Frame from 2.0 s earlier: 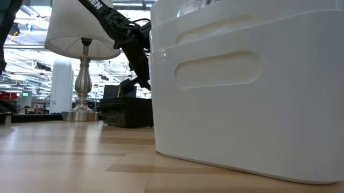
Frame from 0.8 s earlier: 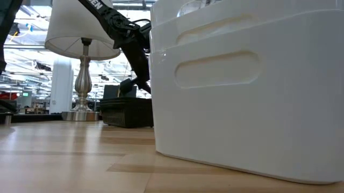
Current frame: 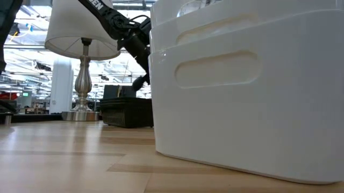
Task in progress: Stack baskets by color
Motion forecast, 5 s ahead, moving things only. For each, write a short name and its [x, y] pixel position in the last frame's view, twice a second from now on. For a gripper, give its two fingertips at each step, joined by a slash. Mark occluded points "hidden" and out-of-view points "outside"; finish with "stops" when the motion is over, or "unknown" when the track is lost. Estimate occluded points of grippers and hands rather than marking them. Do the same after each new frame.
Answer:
robot's left gripper: [169, 91]/[174, 87] [164, 80]/[171, 76] [181, 49]/[187, 42] [178, 44]/[183, 39] [169, 52]/[175, 49] [187, 69]/[195, 63] [200, 90]/[209, 86] [206, 111]/[216, 110] [213, 109]/[214, 109] [203, 72]/[203, 72] [182, 80]/[182, 80]
robot's right gripper: [248, 75]/[250, 78] [249, 75]/[251, 78] [278, 87]/[281, 91] [267, 125]/[271, 125] [216, 96]/[220, 97] [254, 67]/[259, 68] [255, 66]/[259, 68] [256, 67]/[260, 68] [262, 67]/[266, 68] [268, 54]/[273, 56] [270, 56]/[274, 57]

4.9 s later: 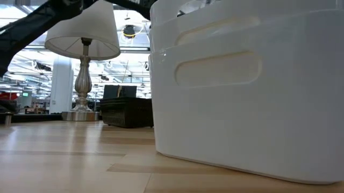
robot's left gripper: [180, 79]/[180, 79] [178, 90]/[178, 90] [176, 96]/[177, 96] [174, 87]/[181, 85] [178, 86]/[178, 86] [173, 86]/[173, 86] [171, 95]/[171, 95] [190, 48]/[190, 48] outside [96, 8]/[96, 8] [82, 23]/[82, 23]
robot's right gripper: [270, 56]/[274, 57] [270, 56]/[275, 57] [270, 56]/[275, 57] [270, 55]/[274, 57] [270, 55]/[274, 57] [270, 55]/[274, 57] [270, 55]/[274, 57] [260, 51]/[264, 52] [227, 29]/[230, 33] [236, 13]/[237, 20] [260, 39]/[259, 45]

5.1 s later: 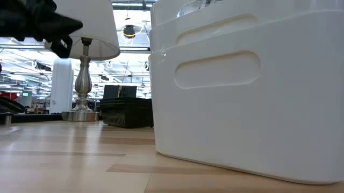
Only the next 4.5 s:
robot's left gripper: [81, 24]/[81, 24] [72, 36]/[72, 36] stops
robot's right gripper: [261, 41]/[259, 47] [263, 71]/[261, 74] [267, 84]/[265, 86] stops

